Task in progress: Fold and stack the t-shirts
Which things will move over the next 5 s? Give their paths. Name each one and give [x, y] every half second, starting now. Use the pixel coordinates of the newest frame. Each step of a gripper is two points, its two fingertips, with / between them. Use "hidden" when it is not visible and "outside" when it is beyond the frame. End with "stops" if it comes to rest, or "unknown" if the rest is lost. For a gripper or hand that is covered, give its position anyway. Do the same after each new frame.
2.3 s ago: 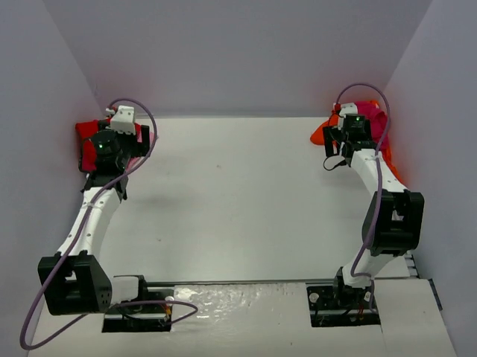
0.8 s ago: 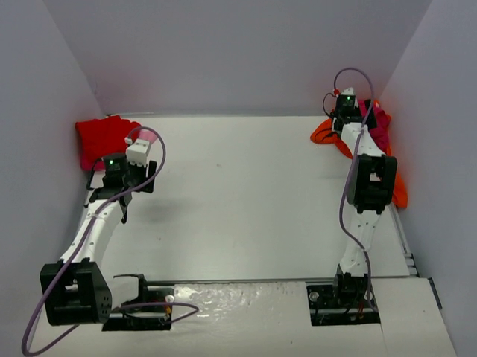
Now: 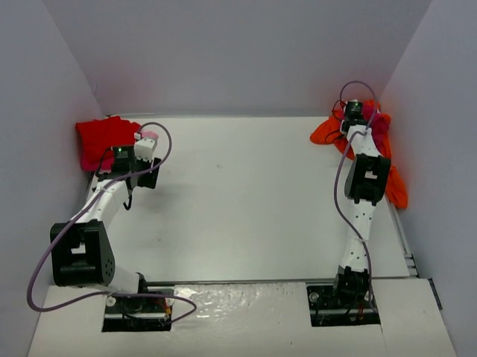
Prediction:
magenta t-shirt: [364, 129] [310, 164] [255, 199] [233, 213] [229, 212] [213, 192] [199, 179] [192, 180] [190, 178] [188, 179] [192, 175]
left gripper: [159, 158]/[145, 155] [161, 159]/[146, 156] [162, 160]/[148, 157] [182, 192]/[183, 184] [194, 197]/[203, 190] [173, 141]/[174, 140] [169, 127]/[170, 125] [181, 136]/[182, 134] [176, 139]/[178, 138] [166, 144]/[167, 142] [149, 138]/[150, 136]
right gripper: [355, 119]/[358, 119] [332, 148]/[339, 143] [309, 178]/[320, 168] [300, 192]/[313, 179] [298, 197]/[311, 184] [294, 201]/[306, 188] [282, 209]/[292, 196] [266, 219]/[273, 205] [249, 201]/[255, 188] [230, 195]/[237, 183] [243, 183]/[247, 177]

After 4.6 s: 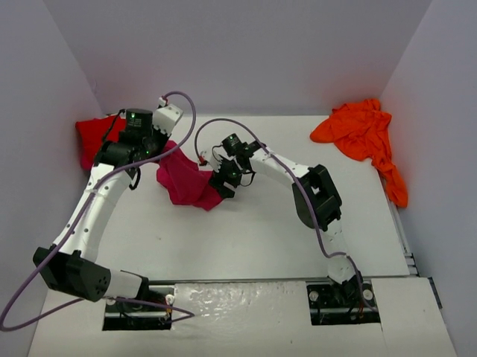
magenta t-shirt: [188, 179] [193, 174] [206, 145] [210, 148] [212, 170] [199, 177] [189, 219] [189, 219] [189, 219] [190, 219] [194, 219]
left gripper: [164, 145]/[165, 144] [145, 136]/[146, 135] [120, 120]/[121, 118] [103, 127]/[103, 125] [107, 136]/[107, 133] [117, 140]/[119, 138] [147, 147]/[160, 150] [175, 159]/[188, 152] [193, 169]/[207, 154] [195, 177]/[205, 165] [188, 172]/[190, 171]
right gripper: [227, 196]/[234, 184] [247, 180]/[250, 176] [297, 132]/[298, 130] [332, 114]/[332, 111] [323, 111]/[324, 108] [276, 111]/[278, 107] [264, 166]/[271, 152] [268, 192]/[276, 179] [267, 212]/[275, 199] [256, 210]/[264, 198] [260, 213]/[262, 211]

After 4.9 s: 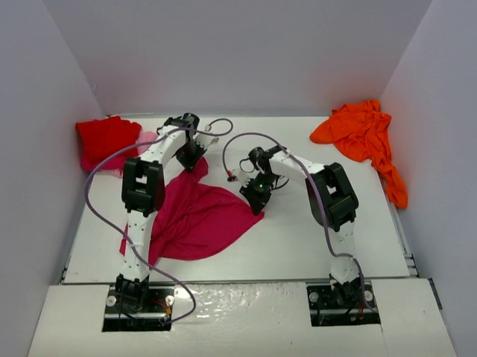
magenta t-shirt: [191, 219] [216, 220] [216, 222] [216, 223] [220, 221] [223, 208] [223, 205] [224, 207] [225, 209] [225, 209] [219, 204]
left gripper: [190, 170]/[192, 168] [173, 190]/[175, 188] [186, 219]/[198, 211] [208, 219]/[224, 209] [218, 203]/[223, 200] [220, 171]/[232, 164] [215, 165]/[231, 155] [212, 183]/[229, 177] [216, 192]/[233, 188] [221, 188]/[228, 186] [179, 166]/[181, 164]
right gripper: [256, 213]/[258, 212] [287, 210]/[289, 208] [285, 211]/[287, 210] [284, 211]/[286, 210] [287, 211]/[290, 209] [288, 209]/[290, 208] stops

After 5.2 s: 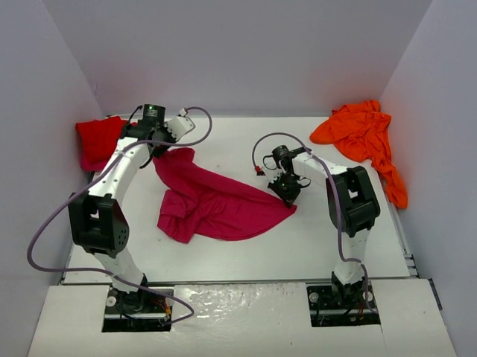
magenta t-shirt: [215, 202] [215, 206] [215, 207] [215, 207] [215, 207] [215, 208] [215, 208] [215, 207] [215, 202] [215, 175] [206, 166]
left gripper: [157, 155]/[160, 154] [173, 172]/[185, 163] [189, 166]/[201, 156] [194, 164]/[204, 153] [192, 166]/[202, 155] [191, 168]/[200, 155] [195, 176]/[203, 164] [196, 177]/[197, 176] [185, 168]/[186, 167] [149, 139]/[151, 137] [116, 152]/[117, 149]
right gripper: [288, 206]/[290, 205] [288, 206]/[290, 205] [288, 206]/[290, 205] [288, 206]/[290, 205] [288, 206]/[290, 205] [288, 206]/[290, 205] [288, 206]/[290, 205] [288, 206]/[290, 204] [288, 194]/[290, 192] [297, 153]/[299, 151] [328, 122]/[329, 119]

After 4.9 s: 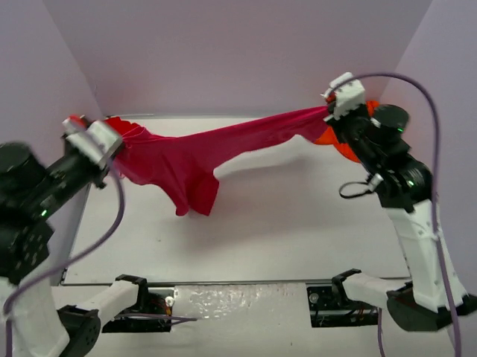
magenta t-shirt: [206, 155] [204, 203] [211, 195] [233, 147] [206, 150] [269, 239] [305, 281] [302, 283] [300, 274] [296, 202] [294, 154]
left gripper: [121, 147]/[121, 144] [101, 163]/[101, 160] [108, 138]/[108, 135] [143, 111]/[144, 108] outside [32, 190]/[24, 187] [106, 181]/[104, 180] [166, 185]/[169, 184] [179, 198]/[183, 198] [200, 195]/[206, 195] [223, 188]/[232, 188]
right gripper: [326, 115]/[327, 112] [332, 144]/[333, 141] [321, 136]/[322, 133] [312, 102]/[314, 100] [400, 90]/[402, 87] [380, 143]/[381, 141] [333, 164]/[335, 162] [311, 163]/[313, 162] [298, 166]/[300, 165] [305, 157]/[307, 156] [307, 156]/[309, 155]

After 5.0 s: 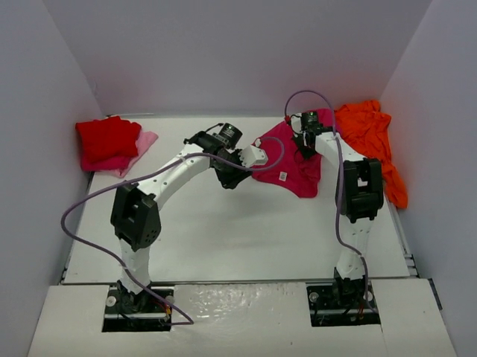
magenta t-shirt: [294, 154] [292, 155] [292, 155] [257, 162] [236, 167] [237, 167] [237, 167] [237, 167] [238, 170] [241, 175] [243, 181]
left gripper: [225, 187]/[234, 187] [256, 172]/[265, 165] [253, 177]/[256, 176] [201, 168]/[208, 170] [188, 163]/[198, 159] [213, 169]/[224, 149] [208, 179]/[220, 182] [211, 184]/[215, 187] [240, 201]/[243, 200] [245, 211]/[251, 207] [241, 218]/[251, 212]
right gripper: [306, 157]/[309, 156] [325, 123]/[326, 121] [324, 129]/[326, 127] [326, 144]/[327, 142] [326, 154]/[328, 153] [326, 158]/[327, 157] [324, 160]/[326, 158] [323, 161]/[325, 160] [322, 163]/[324, 161] stops

